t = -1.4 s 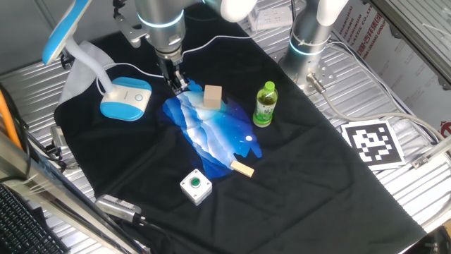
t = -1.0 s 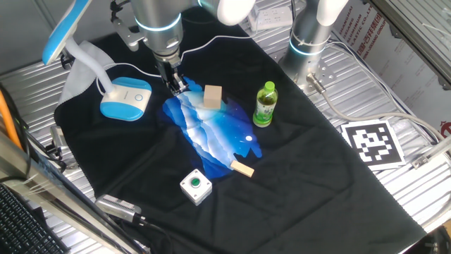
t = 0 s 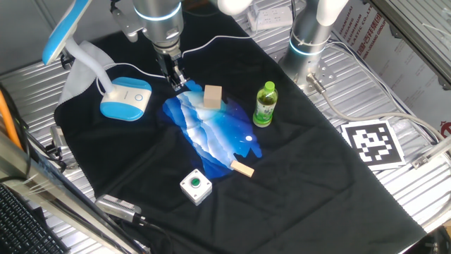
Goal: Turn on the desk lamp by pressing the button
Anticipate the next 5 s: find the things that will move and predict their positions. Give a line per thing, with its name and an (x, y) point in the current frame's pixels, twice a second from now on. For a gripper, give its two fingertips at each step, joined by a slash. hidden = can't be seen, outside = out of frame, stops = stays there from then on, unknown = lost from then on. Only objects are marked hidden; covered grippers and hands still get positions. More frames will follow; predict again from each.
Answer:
gripper: (177, 88)/(177, 88) (177, 87)/(177, 87) (178, 85)/(178, 85) (178, 84)/(178, 84) (178, 83)/(178, 83) (178, 82)/(178, 82) (180, 85)/(180, 85) (179, 89)/(179, 89) (178, 90)/(178, 90) (172, 92)/(172, 92) (164, 93)/(164, 93)

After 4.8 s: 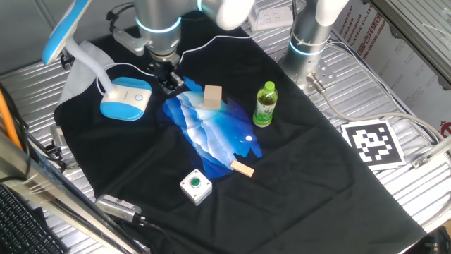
gripper: (169, 92)/(169, 92) (160, 94)/(160, 94) (156, 96)/(156, 96) (155, 97)/(155, 97) (154, 98)/(154, 98) (153, 99)/(153, 99) (150, 97)/(150, 97) (147, 98)/(147, 98) stops

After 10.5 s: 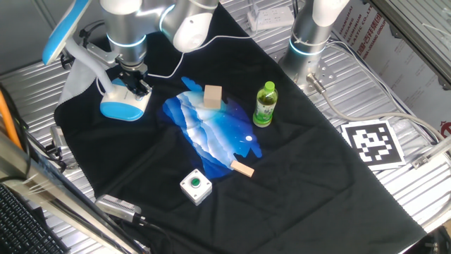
gripper: (138, 99)/(138, 99) (138, 99)/(138, 99) (138, 99)/(138, 99) (139, 99)/(139, 99) (137, 99)/(137, 99) (135, 94)/(135, 94) (136, 95)/(136, 95) (141, 97)/(141, 97) (146, 98)/(146, 98) (152, 99)/(152, 99) (162, 102)/(162, 102)

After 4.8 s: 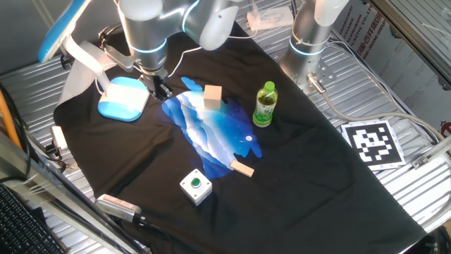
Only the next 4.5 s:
gripper: (160, 101)/(160, 101) (173, 103)/(173, 103) (183, 100)/(183, 100) stops

